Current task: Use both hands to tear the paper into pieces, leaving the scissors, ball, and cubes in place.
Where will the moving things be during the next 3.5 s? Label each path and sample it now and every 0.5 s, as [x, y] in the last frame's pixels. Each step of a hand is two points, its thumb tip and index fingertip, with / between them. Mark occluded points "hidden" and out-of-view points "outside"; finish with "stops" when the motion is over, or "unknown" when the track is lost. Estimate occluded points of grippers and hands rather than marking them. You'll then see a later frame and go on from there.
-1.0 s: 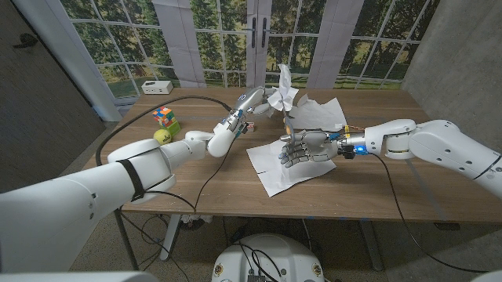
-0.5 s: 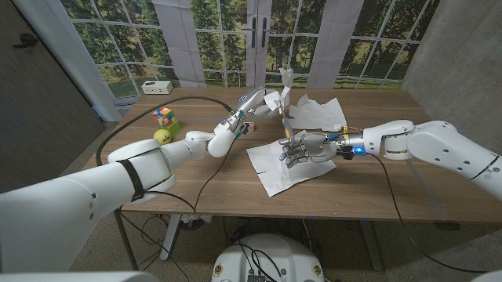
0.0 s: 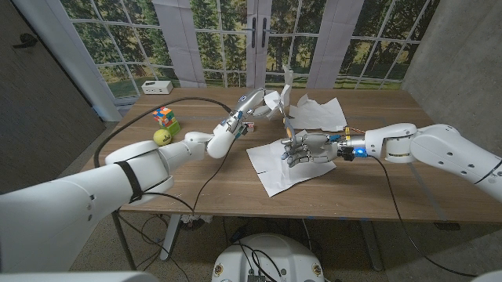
crumpled white paper: [280, 93] [278, 90] [275, 87] [273, 85] [268, 83] [264, 82] stops
gray and orange scissors: [289, 131] [287, 130] [286, 129] [284, 128] [280, 125] [277, 123] stops
left robot hand: [271, 107]/[275, 94] [268, 106]/[272, 93] [265, 105]/[268, 91] [261, 103]/[264, 90] [256, 102]/[259, 89] [252, 101]/[255, 88] stops
right robot hand: [282, 142]/[282, 158] [281, 141]/[281, 157] [279, 140]/[279, 156] [278, 139]/[278, 154] [273, 136]/[273, 152] [270, 133]/[269, 150] [269, 131]/[268, 148] [268, 130]/[267, 146]

